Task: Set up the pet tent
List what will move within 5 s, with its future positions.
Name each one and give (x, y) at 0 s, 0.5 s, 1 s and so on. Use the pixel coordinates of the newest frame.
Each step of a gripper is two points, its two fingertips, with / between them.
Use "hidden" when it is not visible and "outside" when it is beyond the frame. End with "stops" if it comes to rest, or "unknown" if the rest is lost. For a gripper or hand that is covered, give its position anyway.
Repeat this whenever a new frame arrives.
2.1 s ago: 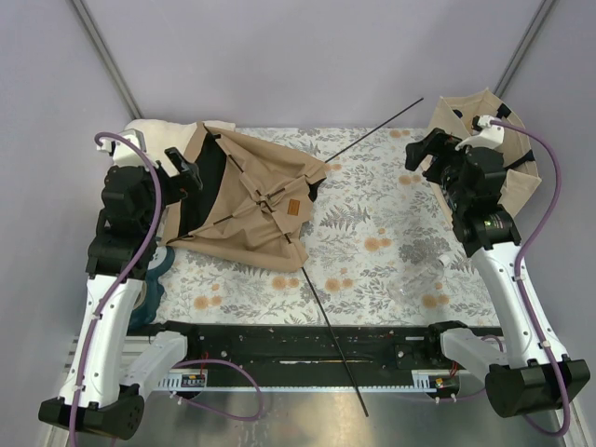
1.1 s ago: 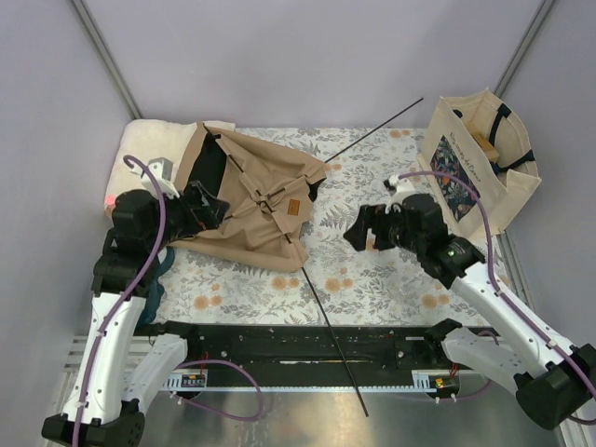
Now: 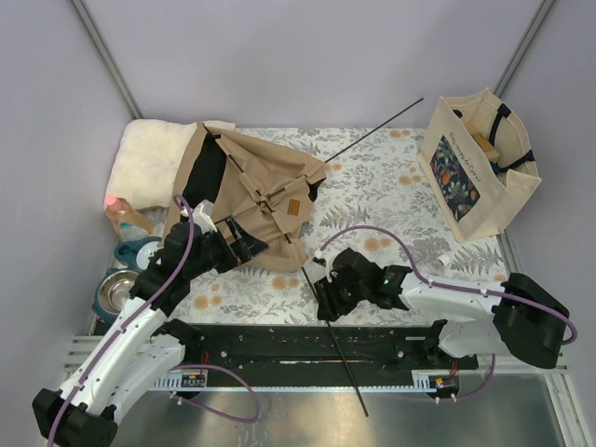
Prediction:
tan pet tent with black poles: (250, 197) (243, 195) (238, 182) (239, 178) (246, 171) (248, 170) (249, 169) (249, 168) (248, 162) stops
robot's left gripper: (246, 255)/(267, 245) (255, 260)/(276, 250) (270, 250)/(291, 241) (297, 252)/(310, 246) (311, 244)/(312, 244) (314, 237)/(314, 236) (314, 237)/(314, 237) (297, 240)/(321, 233) (260, 248)/(281, 244) (273, 247)/(298, 249) (265, 228)/(290, 230)
robot's right gripper: (318, 317)/(328, 309) (320, 308)/(320, 308) (312, 285)/(312, 285) (309, 280)/(309, 280) (302, 289)/(320, 281) (326, 335)/(337, 326) (336, 346)/(336, 346) (338, 340)/(338, 340) (328, 315)/(328, 315) (309, 288)/(309, 288) (301, 281)/(301, 281)

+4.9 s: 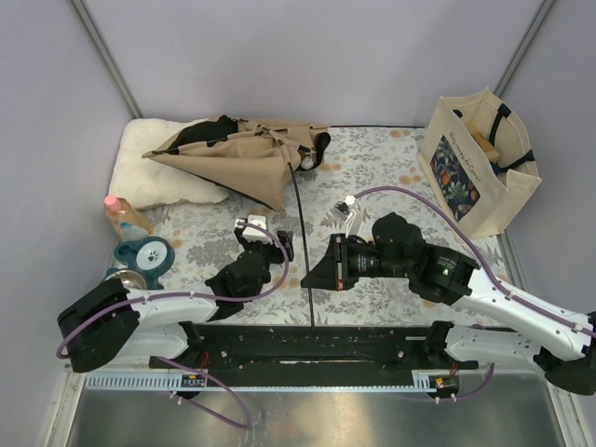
robot's left gripper: (265, 228)/(291, 231) (263, 212)/(284, 213) (276, 209)/(276, 209) (278, 210)/(286, 211) (285, 210)/(288, 211) (284, 207)/(285, 207) (281, 220)/(281, 220) (282, 235)/(282, 235) (277, 246)/(277, 246) (279, 250)/(280, 250) (281, 253)/(281, 253)
robot's right gripper: (302, 282)/(302, 282) (299, 281)/(299, 281) (297, 280)/(297, 280) (295, 278)/(295, 278) (295, 278)/(295, 278) (295, 278)/(295, 278) (294, 277)/(294, 277) (278, 278)/(278, 278) (268, 270)/(268, 270) (265, 253)/(265, 253) (264, 230)/(264, 230)

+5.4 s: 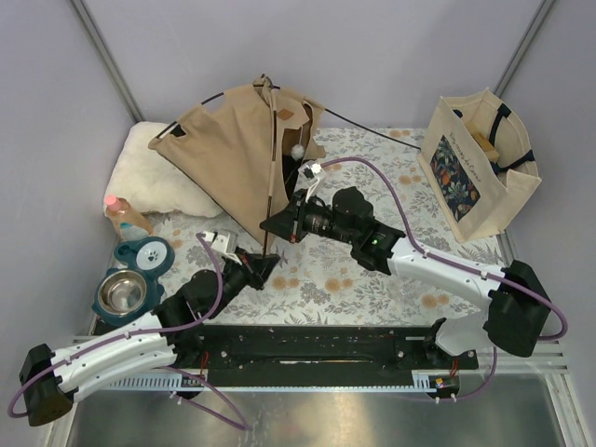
robot's left gripper: (279, 258)/(279, 258) (278, 262)/(278, 262) (278, 263)/(278, 263) (277, 265)/(277, 265) (276, 267)/(276, 267) (275, 266)/(275, 266) (276, 266)/(276, 266) (276, 267)/(276, 267) (277, 266)/(277, 266) (276, 266)/(276, 266) (269, 266)/(280, 269)
robot's right gripper: (263, 221)/(263, 221) (263, 214)/(263, 214) (264, 209)/(264, 209) (265, 209)/(265, 209) (265, 212)/(265, 212) (267, 211)/(267, 211) (269, 211)/(269, 211) (271, 214)/(271, 214) (273, 216)/(273, 216) (275, 217)/(275, 217) (278, 222)/(278, 222)

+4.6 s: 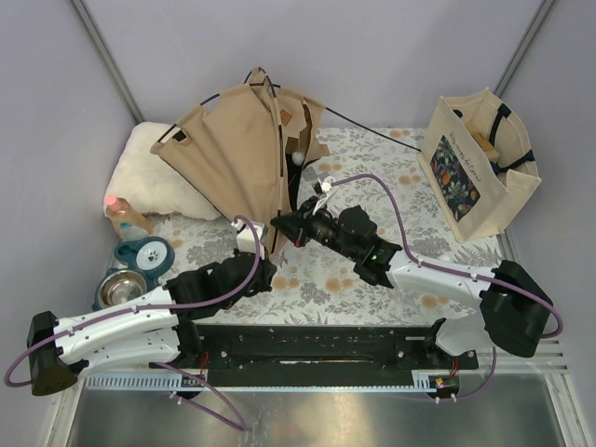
tan pet tent with black poles: (246, 156) (248, 159) (250, 162) (251, 169) (254, 173) (246, 172) (234, 155) (239, 138) (241, 142) (226, 149) (225, 150)
robot's left gripper: (275, 267)/(275, 267) (265, 262)/(278, 265) (238, 226)/(268, 226) (242, 175)/(273, 169) (254, 154)/(268, 152) (262, 153)/(263, 153) (247, 135)/(248, 135) (216, 117)/(218, 117) (218, 117)/(219, 117) (188, 119)/(189, 120) (193, 128)/(194, 128)
robot's right gripper: (274, 218)/(274, 218) (280, 225)/(280, 225) (278, 236)/(278, 236) (276, 246)/(276, 246) (279, 253)/(279, 253) (276, 259)/(293, 244) (309, 222)/(339, 200) (356, 206)/(392, 188) (383, 212)/(421, 194) (353, 231)/(389, 211) (364, 222)/(402, 207)

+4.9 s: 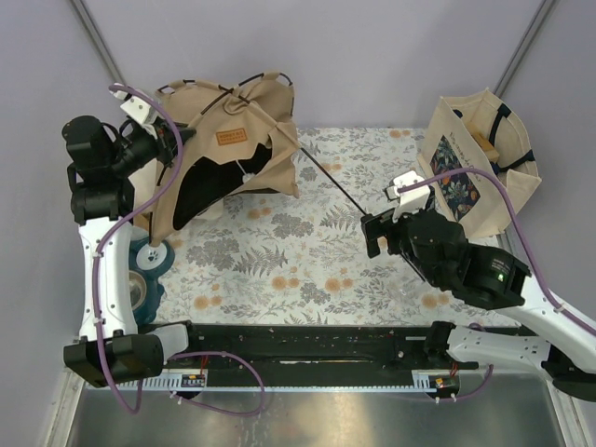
tan pet tent with black poles: (223, 151) (231, 148) (238, 144) (274, 175) (336, 162) (323, 156) (317, 153) (326, 150) (335, 147) stops
robot's left gripper: (193, 126)/(193, 127) (192, 126)/(193, 127) (189, 116)/(190, 116) (188, 111)/(192, 114) (237, 126)/(248, 131) (300, 224)/(318, 231) (303, 202)/(323, 211) (335, 201)/(335, 201) (339, 197)/(339, 197) (340, 189)/(340, 189) (326, 184)/(347, 185)
robot's right gripper: (362, 225)/(399, 207) (364, 225)/(389, 215) (367, 226)/(372, 223) (363, 234)/(363, 234) (372, 245)/(372, 245) (338, 255)/(338, 255) (311, 259)/(311, 259) (315, 270)/(329, 264) (323, 297)/(337, 288) (317, 299)/(326, 291) (323, 294)/(323, 294)

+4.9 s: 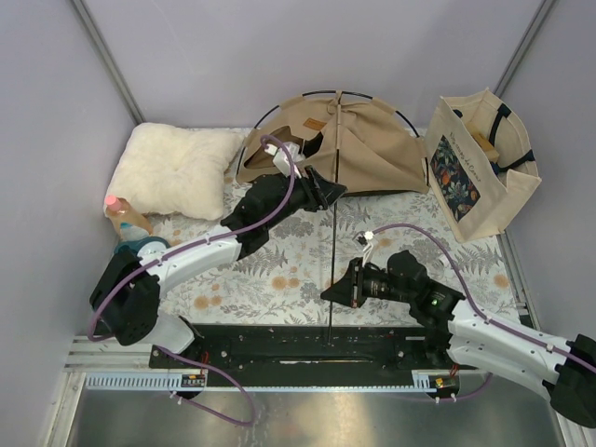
tan pet tent with black poles: (335, 146) (335, 146) (335, 146) (335, 146) (335, 148) (333, 159) (334, 166) (337, 167) (339, 168) stops
robot's left gripper: (333, 186)/(345, 186) (296, 170)/(321, 176) (311, 201)/(328, 207) (328, 193)/(331, 194) (327, 200)/(327, 200) (328, 228)/(328, 228) (329, 263)/(329, 263) (327, 270)/(328, 270) stops
robot's right gripper: (322, 294)/(322, 294) (325, 294)/(325, 294) (326, 293)/(326, 293) (327, 294)/(327, 294) (326, 293)/(327, 293) (325, 281)/(325, 281) (329, 257)/(329, 257) (335, 237)/(335, 237) (333, 231)/(333, 231) (330, 227)/(330, 227) (331, 224)/(332, 224)

